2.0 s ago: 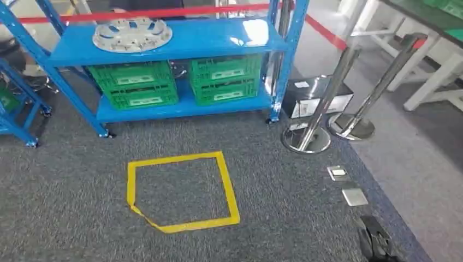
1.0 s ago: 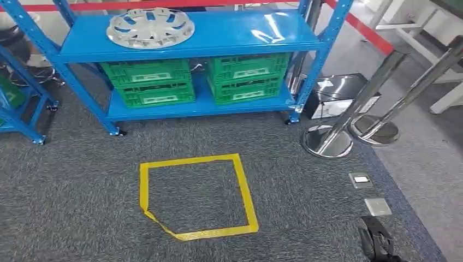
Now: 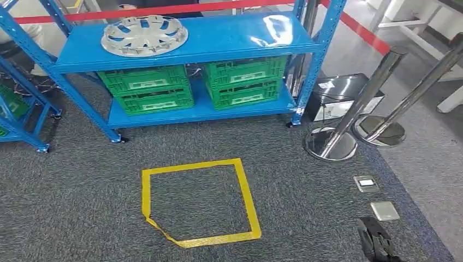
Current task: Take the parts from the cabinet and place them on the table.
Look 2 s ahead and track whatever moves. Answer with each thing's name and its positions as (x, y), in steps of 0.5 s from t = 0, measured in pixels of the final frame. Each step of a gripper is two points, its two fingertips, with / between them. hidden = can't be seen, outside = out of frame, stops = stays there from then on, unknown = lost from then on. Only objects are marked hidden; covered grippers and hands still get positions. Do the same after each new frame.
right gripper: (367, 218)/(361, 229) (368, 219)/(361, 230) (361, 225)/(356, 239) (337, 236)/(334, 258) (320, 245)/(323, 261)

